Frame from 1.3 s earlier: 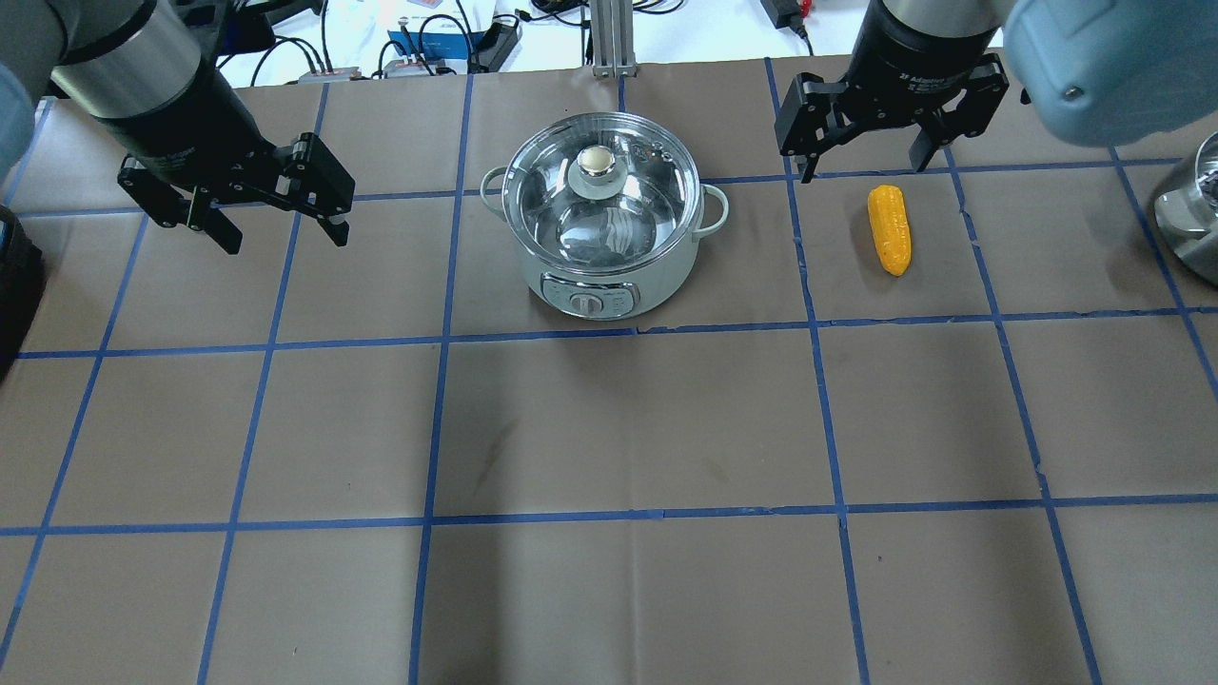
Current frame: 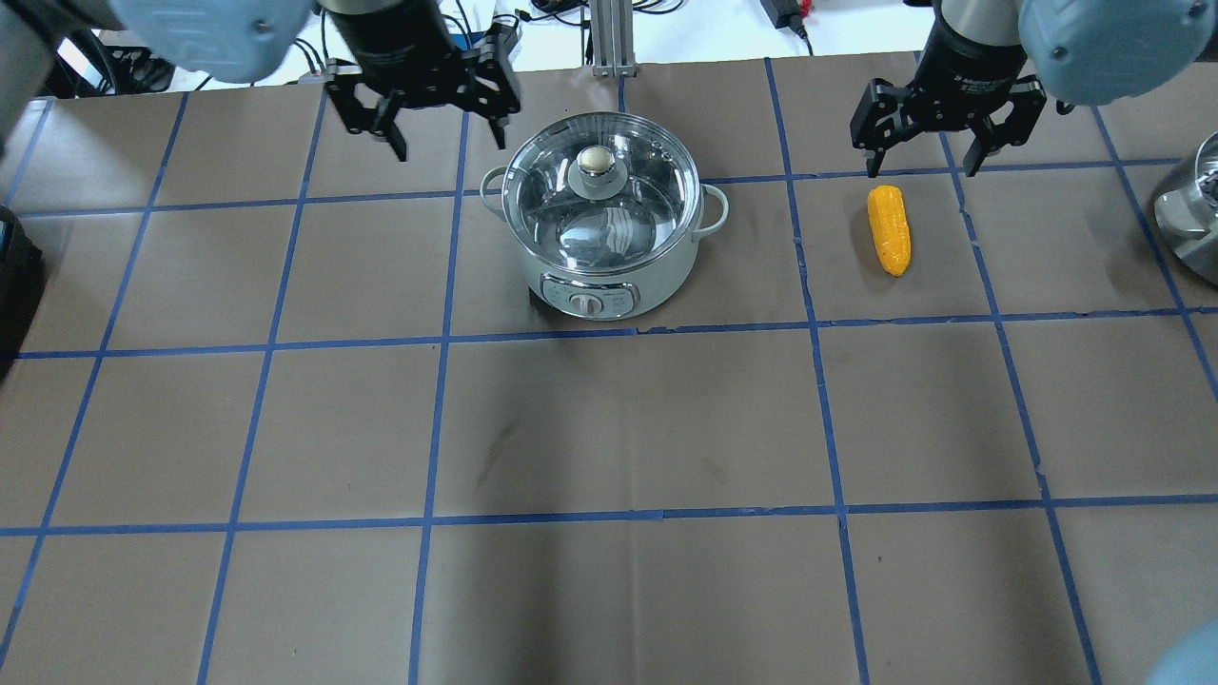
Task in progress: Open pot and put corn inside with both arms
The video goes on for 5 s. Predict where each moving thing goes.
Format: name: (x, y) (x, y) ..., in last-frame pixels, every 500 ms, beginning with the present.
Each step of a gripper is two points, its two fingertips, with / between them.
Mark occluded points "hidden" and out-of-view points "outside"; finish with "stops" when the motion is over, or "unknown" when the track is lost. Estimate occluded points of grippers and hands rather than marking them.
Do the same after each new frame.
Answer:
glass pot lid: (601, 190) (601, 190) (601, 190) (601, 190) (597, 189) (535, 174) (425, 158) (367, 219) (378, 254) stops
yellow corn cob: (889, 228) (889, 228) (889, 228) (893, 224) (910, 198) (885, 179) (801, 175) (646, 171) (607, 197) (605, 215) (607, 213)
robot's left gripper: (407, 157)/(496, 146) (562, 159)/(639, 143) (575, 172)/(648, 156) (575, 175)/(644, 160) (576, 174)/(631, 163) (548, 147)/(587, 140) (385, 131)/(426, 127) (337, 202)/(373, 199) (351, 242)/(391, 239) (308, 226)/(373, 221) (268, 199)/(350, 193)
robot's right gripper: (872, 172)/(961, 172) (869, 197)/(939, 197) (852, 226)/(907, 226) (867, 231)/(893, 231) (888, 194)/(918, 194) (879, 181)/(910, 182) (769, 170)/(799, 170) (619, 160)/(647, 163) (590, 187)/(617, 188) (584, 208)/(629, 209) (578, 179)/(648, 181)

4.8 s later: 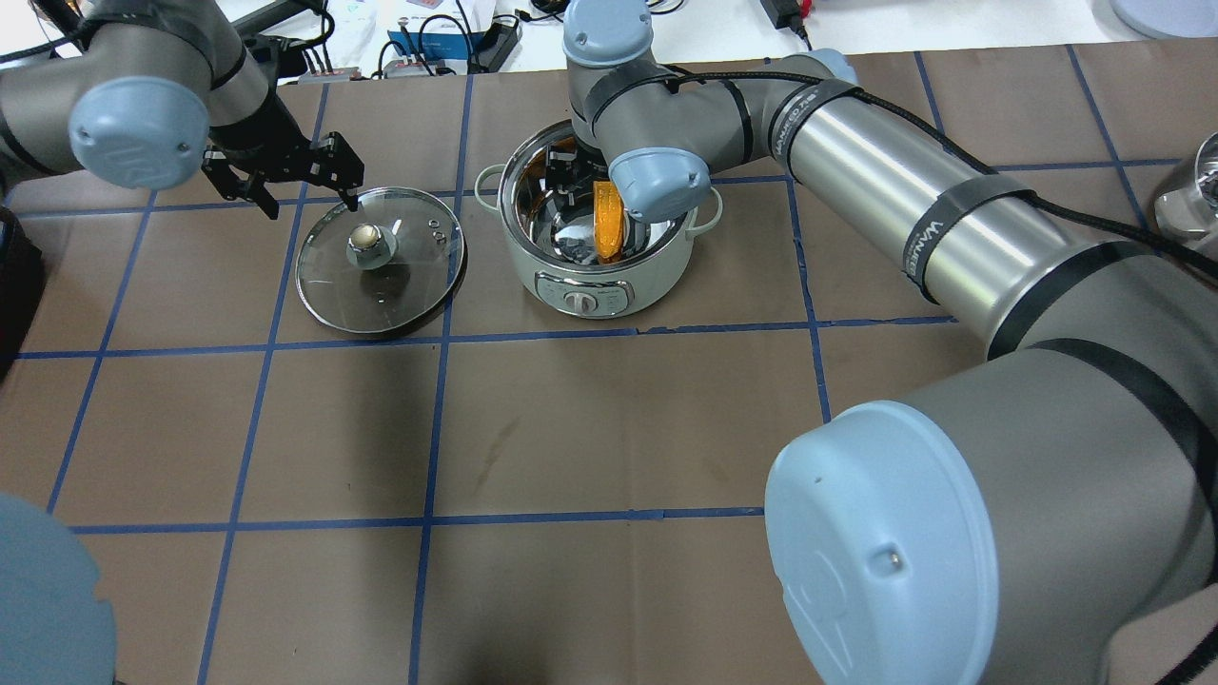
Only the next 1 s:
robot's left gripper: (281, 213)/(353, 206) (269, 185)/(358, 181) (275, 192)/(367, 190)
robot's right gripper: (576, 198)/(641, 200) (601, 146)/(679, 147) (752, 170)/(850, 169)

